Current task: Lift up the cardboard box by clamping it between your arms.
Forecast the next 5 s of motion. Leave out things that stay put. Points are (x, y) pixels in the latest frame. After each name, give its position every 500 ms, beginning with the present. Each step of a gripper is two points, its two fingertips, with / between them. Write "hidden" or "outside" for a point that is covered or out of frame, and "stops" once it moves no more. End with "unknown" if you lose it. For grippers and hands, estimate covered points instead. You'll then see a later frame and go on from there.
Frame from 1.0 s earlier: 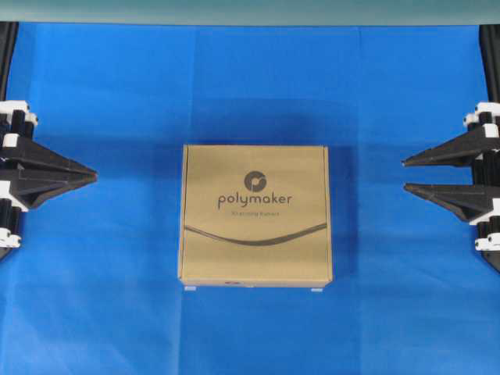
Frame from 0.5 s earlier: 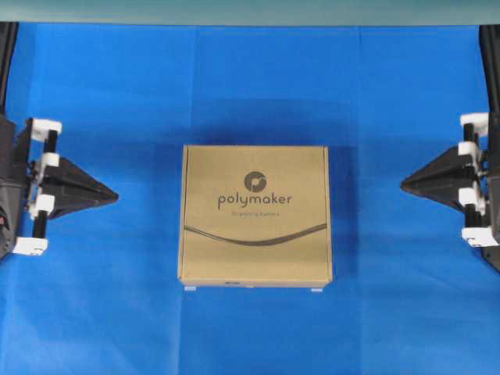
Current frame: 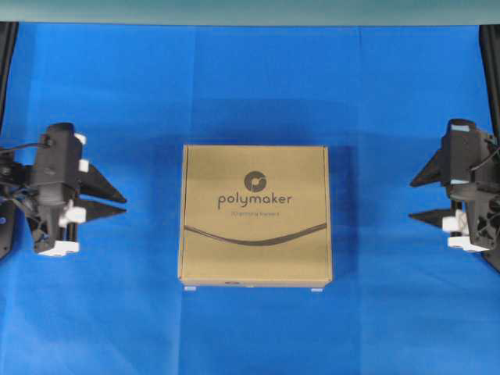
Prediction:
brown Polymaker cardboard box: (255, 215) (255, 215) (255, 215) (254, 215) (254, 215) (256, 212) (256, 201) (258, 191) (256, 199) (252, 210) (250, 213)
left gripper: (127, 201)/(127, 211) (143, 195)/(145, 219) (160, 188)/(163, 227) (178, 190)/(178, 229) (183, 189)/(182, 228) (185, 183)/(183, 222) (180, 170)/(178, 211) (178, 158)/(175, 201) (180, 169)/(178, 210) (181, 181)/(179, 219) (162, 176)/(160, 216)
right gripper: (410, 184)/(409, 216) (389, 187)/(387, 222) (369, 190)/(366, 228) (331, 190)/(332, 229) (323, 189)/(325, 229) (327, 187)/(329, 227) (332, 173)/(335, 216) (340, 160)/(343, 205) (333, 171)/(336, 213) (324, 181)/(327, 221) (343, 175)/(344, 215)

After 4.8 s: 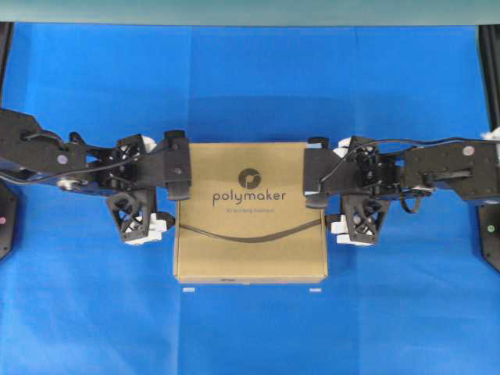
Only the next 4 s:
left gripper: (179, 182)/(177, 220) (136, 168)/(135, 210) (96, 153)/(97, 200) (80, 159)/(81, 203) (68, 163)/(70, 205) (66, 170)/(68, 208) (52, 183)/(60, 213) (58, 171)/(66, 205) (67, 157)/(71, 198)
right gripper: (322, 181)/(324, 221) (375, 166)/(374, 207) (428, 151)/(423, 192) (443, 148)/(439, 190) (451, 148)/(447, 189) (451, 151)/(446, 191) (453, 151)/(448, 191) (454, 150)/(448, 191) (456, 147)/(450, 188)

